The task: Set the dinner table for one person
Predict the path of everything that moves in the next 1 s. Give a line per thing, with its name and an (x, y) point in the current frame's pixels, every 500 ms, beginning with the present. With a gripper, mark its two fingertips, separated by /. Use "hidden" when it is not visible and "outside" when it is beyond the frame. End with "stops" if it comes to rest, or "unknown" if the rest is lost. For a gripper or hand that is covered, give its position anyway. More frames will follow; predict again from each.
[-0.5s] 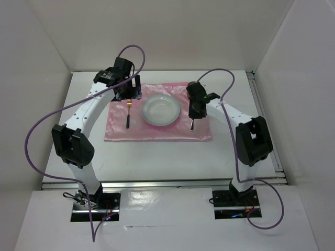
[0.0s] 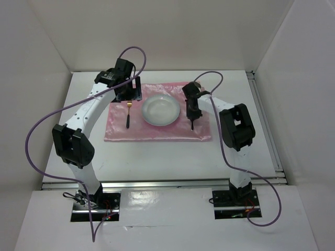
robot's right gripper: (192, 119)/(194, 119) (190, 117)/(197, 117) (207, 87)/(223, 94)

